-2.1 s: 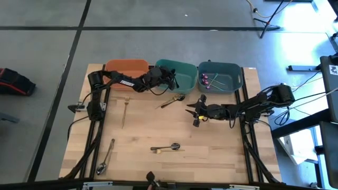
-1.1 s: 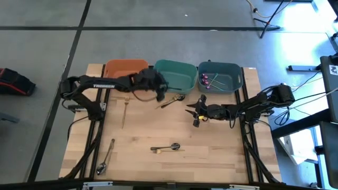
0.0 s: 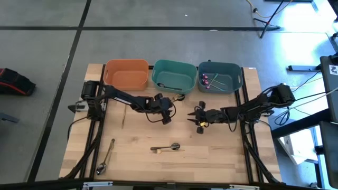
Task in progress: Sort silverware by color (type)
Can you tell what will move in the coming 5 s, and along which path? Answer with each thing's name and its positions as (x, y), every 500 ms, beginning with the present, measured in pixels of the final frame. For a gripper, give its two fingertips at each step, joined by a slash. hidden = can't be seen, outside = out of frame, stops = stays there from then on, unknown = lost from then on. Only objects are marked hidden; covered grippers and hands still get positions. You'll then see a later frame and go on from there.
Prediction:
small dark metal spoon: (174, 101) (174, 101) (174, 101) (174, 101) (175, 104) (176, 107) (174, 99) (173, 85) (172, 74) (172, 74) (171, 78)
robot's left gripper: (171, 107)/(172, 111) (172, 104)/(174, 108) (172, 101)/(174, 104) (172, 104)/(173, 106) (172, 106)/(172, 106) (172, 109)/(172, 109) (169, 98)/(169, 98) (168, 83)/(168, 83) (170, 76)/(170, 77) stops

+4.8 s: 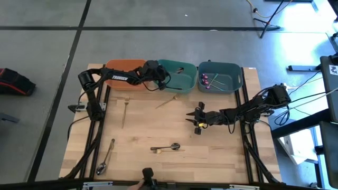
small dark metal spoon: (166, 147) (166, 147) (166, 147) (166, 147) (166, 147) (166, 146) (169, 136) (173, 110) (173, 90) (171, 79) (173, 84)
robot's left gripper: (169, 74)/(169, 75) (169, 72)/(170, 76) (170, 100)/(170, 104) (167, 135)/(166, 139) (167, 144)/(167, 148) (166, 144)/(166, 147) (169, 140)/(169, 141) (175, 108)/(175, 108) (177, 85)/(177, 86) (173, 77)/(173, 78) (172, 77)/(173, 79)
robot's right gripper: (185, 119)/(186, 115) (185, 119)/(186, 115) (184, 122)/(184, 119) (185, 136)/(185, 132) (192, 145)/(192, 140) (191, 145)/(191, 141) (191, 144)/(192, 140) (189, 131)/(190, 127) (187, 120)/(187, 116) (186, 112)/(187, 109) (186, 110)/(187, 106)

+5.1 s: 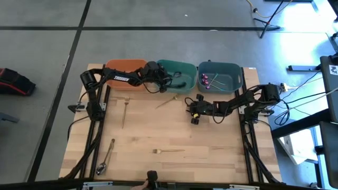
large dark metal spoon: (106, 159) (106, 159) (106, 159) (106, 159) (106, 159) (106, 159) (106, 159) (106, 159) (107, 158) (110, 153) (120, 144)
robot's left gripper: (172, 77)/(173, 80) (168, 83)/(169, 86) (154, 108)/(155, 112) (134, 133)/(136, 136) (110, 147)/(113, 150) (105, 150)/(107, 152) (104, 154)/(106, 156) (106, 156)/(108, 158) (106, 156)/(106, 156) (108, 150)/(109, 150) (123, 143)/(123, 143)
robot's right gripper: (186, 110)/(187, 106) (185, 112)/(185, 109) (182, 124)/(182, 120) (182, 142)/(181, 138) (184, 148)/(183, 144) stops

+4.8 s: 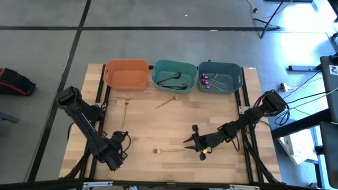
large dark metal spoon: (114, 147) (129, 139) (147, 123) (162, 98) (168, 77) (168, 74) (170, 76) (173, 79) stops
robot's left gripper: (116, 146)/(116, 146) (133, 136)/(133, 136) (152, 121)/(152, 121) (167, 95)/(167, 96) (175, 73)/(175, 73) (173, 73)/(173, 73) (172, 75)/(172, 76) (170, 73)/(171, 76) (163, 95)/(164, 98) (167, 100)/(168, 103) (167, 101)/(169, 104)
robot's right gripper: (184, 147)/(183, 143) (185, 146)/(184, 141) (190, 140)/(190, 136) (189, 136)/(189, 132) (186, 127)/(186, 123) stops

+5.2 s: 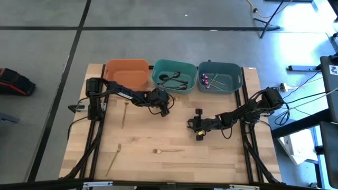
gold fork: (167, 102) (162, 100) (156, 99) (149, 95) (142, 87) (135, 80) (131, 75) stops
robot's left gripper: (168, 102)/(168, 103) (168, 104)/(168, 105) (163, 106)/(163, 106) (148, 92)/(148, 93) (133, 78)/(133, 79) (132, 75)/(133, 76) (133, 77)/(134, 78) (131, 75)/(133, 78) (129, 87)/(132, 89) (123, 103)/(126, 104) (124, 108)/(127, 109)

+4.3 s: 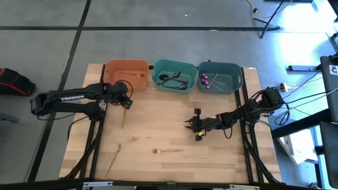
gold fork: (125, 111) (124, 112) (124, 112) (124, 112) (127, 109) (128, 96) (130, 85) (132, 78) stops
robot's left gripper: (125, 99)/(128, 101) (123, 106)/(126, 108) (124, 108)/(127, 110) (126, 109)/(126, 110) (130, 109)/(131, 109) (133, 91)/(134, 91) (129, 74)/(129, 74) (130, 76)/(130, 76) (130, 75)/(131, 77) (136, 78)/(137, 81) (153, 107)/(153, 110)

